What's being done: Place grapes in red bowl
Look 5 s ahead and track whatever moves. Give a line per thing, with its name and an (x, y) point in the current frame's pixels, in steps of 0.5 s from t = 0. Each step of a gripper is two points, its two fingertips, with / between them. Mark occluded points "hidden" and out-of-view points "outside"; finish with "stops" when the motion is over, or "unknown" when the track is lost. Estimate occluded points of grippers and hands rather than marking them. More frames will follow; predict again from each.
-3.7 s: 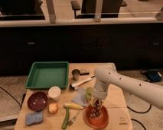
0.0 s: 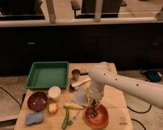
robot gripper: (90, 106)/(97, 108) (89, 106)/(98, 108) (85, 104)/(101, 107) (82, 102)/(105, 106) stops

